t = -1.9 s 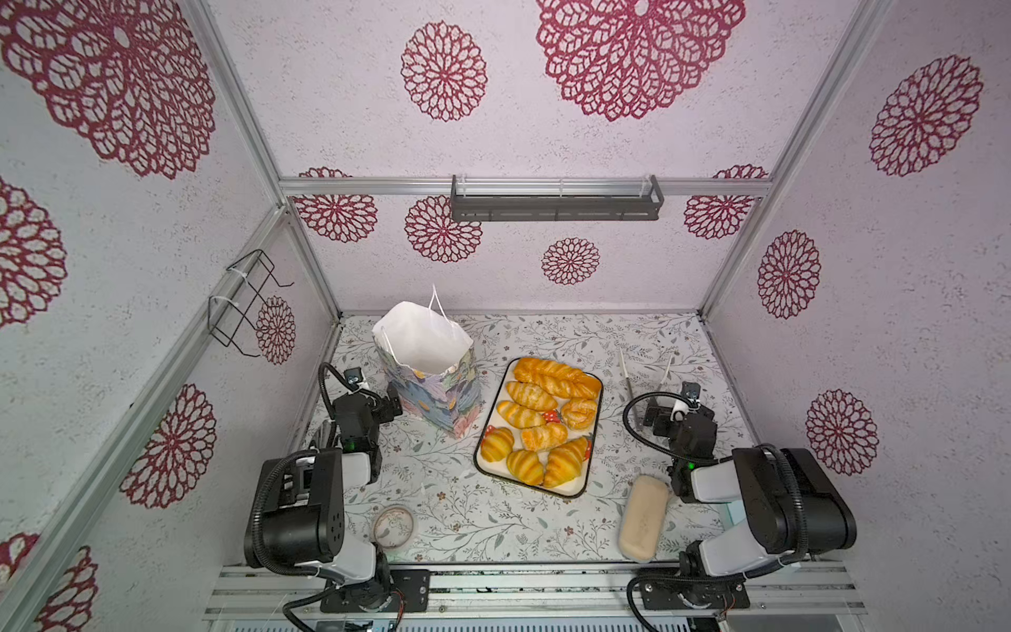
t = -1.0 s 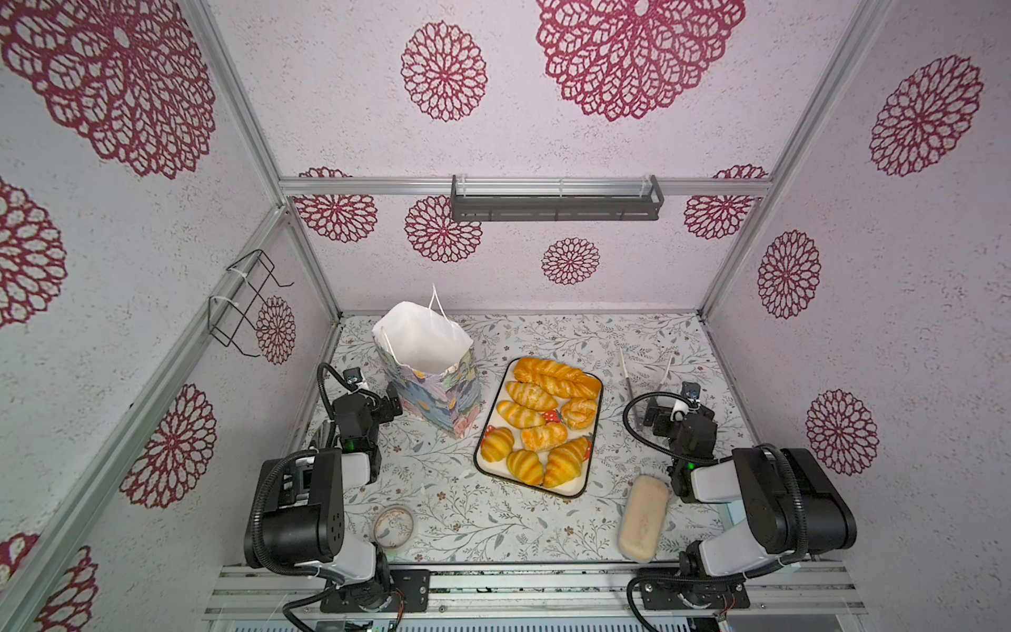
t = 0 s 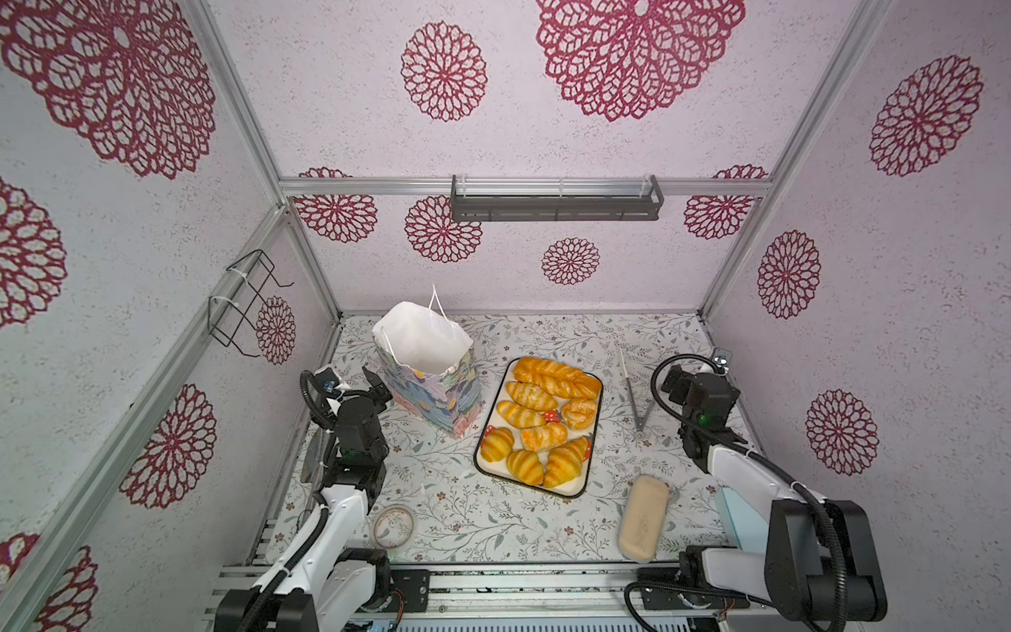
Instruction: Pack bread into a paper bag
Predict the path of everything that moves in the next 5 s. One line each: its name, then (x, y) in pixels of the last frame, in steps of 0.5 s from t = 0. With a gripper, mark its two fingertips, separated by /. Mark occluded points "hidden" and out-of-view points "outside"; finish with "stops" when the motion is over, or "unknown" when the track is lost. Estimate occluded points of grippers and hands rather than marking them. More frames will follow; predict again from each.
robot's left gripper: (324, 394)/(365, 370) (314, 401)/(355, 369) (366, 379)/(408, 356) (377, 369)/(419, 347) (366, 374)/(405, 350) (380, 372)/(404, 358) (382, 367)/(397, 358) (387, 364)/(412, 351) (387, 374)/(405, 365) (394, 369)/(406, 362) (378, 366)/(408, 347)
robot's right gripper: (679, 367)/(720, 383) (681, 364)/(720, 385) (658, 371)/(697, 388) (652, 375)/(691, 390) (645, 380)/(684, 394) (644, 382)/(683, 396) (644, 385)/(683, 398) (635, 401)/(673, 413) (634, 396)/(672, 407) (631, 395)/(668, 405) (627, 395)/(664, 406)

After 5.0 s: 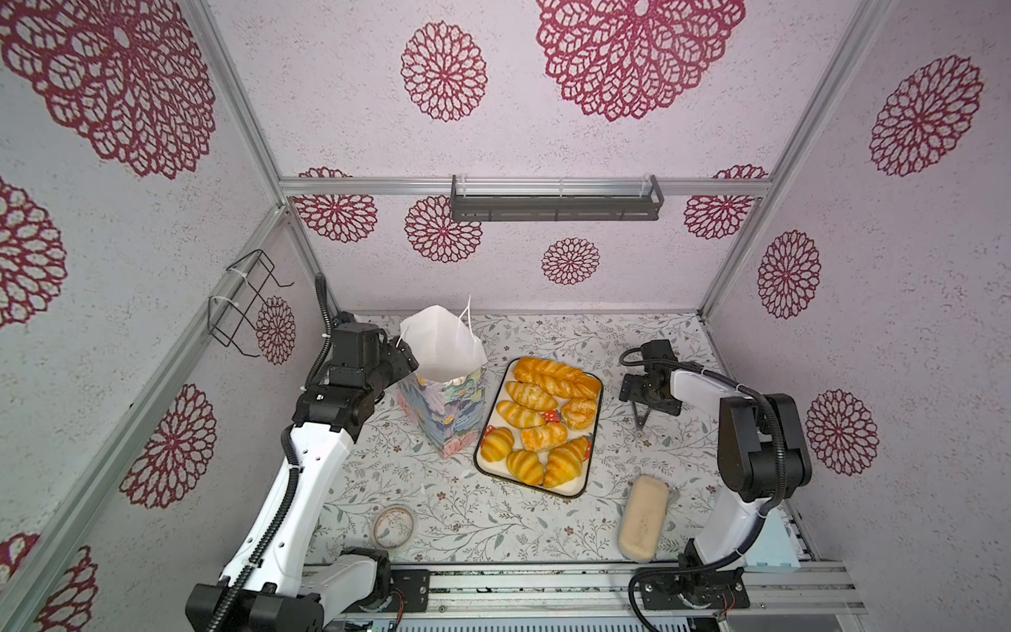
colourful paper bag: (441, 379) (431, 390) (423, 397) (440, 378) (452, 365) (436, 367) (420, 368) (415, 373) (412, 381) (401, 381) (397, 381)
robot's left gripper: (378, 366)/(408, 347) (375, 356)/(400, 342) (396, 337)/(403, 332) (424, 318)/(429, 313) (424, 311)/(428, 305) (393, 324)/(400, 309) (380, 341)/(393, 315) (361, 362)/(385, 331) (347, 368)/(372, 332) (349, 379)/(376, 345) (344, 382)/(374, 348)
robot's right gripper: (627, 395)/(664, 406) (628, 399)/(664, 409) (629, 397)/(665, 408) (631, 376)/(668, 389) (616, 375)/(653, 387) (549, 371)/(582, 376) (492, 359)/(524, 362) (465, 353)/(496, 354) (456, 360)/(487, 359) stops

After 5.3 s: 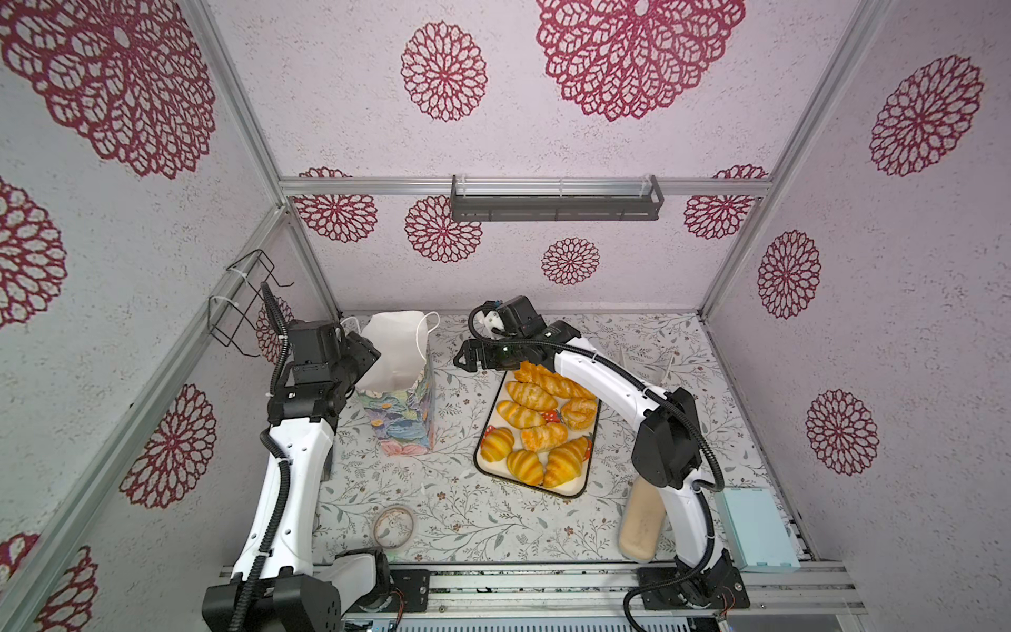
colourful paper bag: (397, 381) (397, 381) (397, 381) (398, 379) (411, 365) (428, 349) (443, 343) stops
robot's left gripper: (348, 366)/(368, 342) (346, 357)/(366, 335) (343, 375)/(370, 349) (352, 376)/(366, 364) (371, 360)/(375, 356) (405, 340)/(410, 335) (416, 334)/(422, 328) (420, 345)/(433, 331) (409, 343)/(430, 321) (402, 338)/(424, 319) (401, 337)/(423, 320)
robot's right gripper: (455, 362)/(486, 361) (458, 371)/(489, 370) (458, 371)/(489, 370) (461, 372)/(492, 371) (489, 367)/(519, 368) (541, 362)/(571, 369) (546, 367)/(577, 375) (582, 371)/(614, 381) (616, 373)/(649, 387) (628, 379)/(663, 393) (624, 392)/(658, 406)

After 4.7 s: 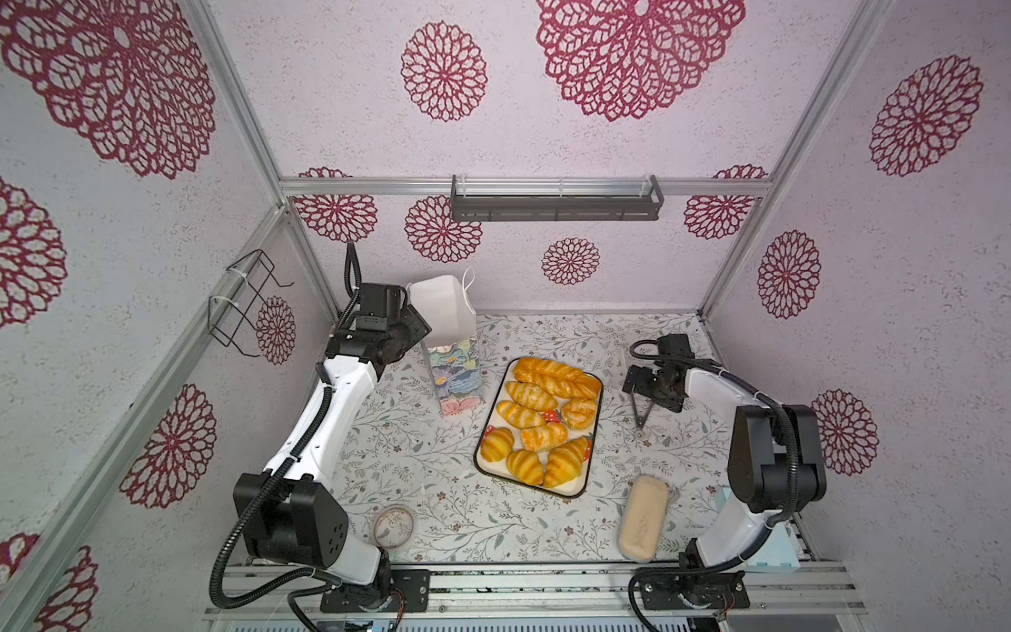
robot's left gripper: (400, 339)/(422, 321) (403, 336)/(423, 321) (402, 334)/(420, 321) (400, 330)/(418, 318) (392, 323)/(414, 309) (385, 306)/(405, 291) (385, 303)/(407, 289) (390, 294)/(411, 283) (398, 302)/(418, 294) (405, 303)/(408, 301) (403, 305)/(404, 304)
robot's right gripper: (626, 386)/(660, 401) (624, 396)/(658, 408) (626, 396)/(656, 406) (628, 399)/(652, 405) (637, 399)/(651, 403) (641, 391)/(654, 394) (641, 387)/(653, 390) (628, 387)/(639, 389) (621, 393)/(632, 393) (619, 396)/(630, 396) (615, 402)/(625, 402)

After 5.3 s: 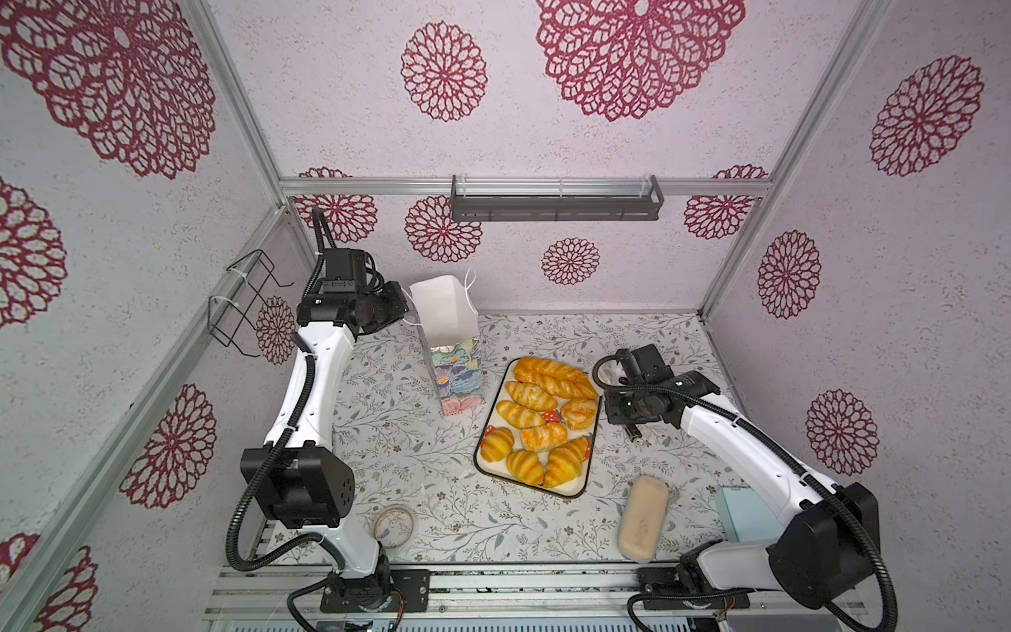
metal tongs with white tips: (621, 400) (615, 418) (615, 427) (616, 431) (615, 431) (613, 430) (612, 419) (610, 397) (609, 376) (585, 357) (543, 338)
small golden bread roll: (580, 412) (580, 412) (580, 412) (580, 412) (580, 412) (581, 412) (580, 401) (577, 380) (575, 359) (549, 340) (503, 324)
robot's right gripper: (607, 412)/(617, 411) (606, 432)/(620, 432) (606, 446)/(621, 446) (607, 448)/(621, 449) (606, 445)/(619, 447) (607, 446)/(615, 447) (608, 435)/(616, 437) (611, 422)/(619, 424) (608, 399)/(616, 400) (588, 360)/(596, 361) (532, 329)/(541, 327)

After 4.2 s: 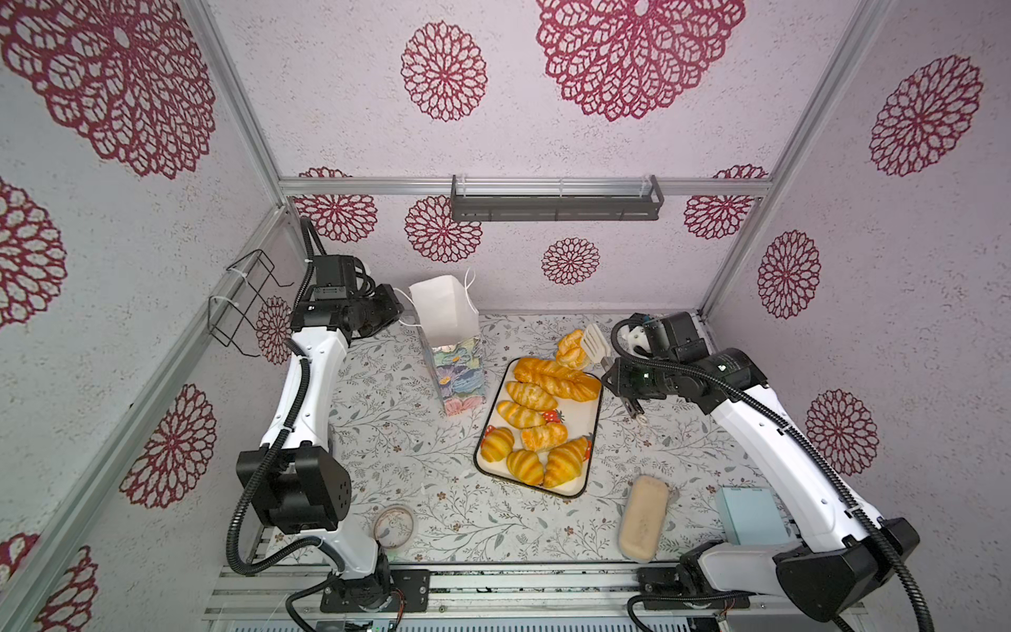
metal tongs with white tips: (608, 367) (565, 348) (523, 330) (498, 326) (490, 331) (494, 326) (521, 333) (574, 365) (586, 402) (588, 431) (589, 441)
small golden bread roll: (573, 349) (527, 333) (481, 316) (457, 314) (451, 323) hidden hidden hidden hidden hidden hidden
robot's right gripper: (603, 381)/(611, 382) (567, 343)/(575, 343) (509, 330)/(518, 328) (492, 339)/(500, 338) (484, 348)/(491, 346) (482, 344)/(495, 341) (518, 336)/(531, 333) (574, 372)/(588, 371) (578, 420)/(591, 420) (585, 451)/(599, 451) (586, 457)/(600, 457)

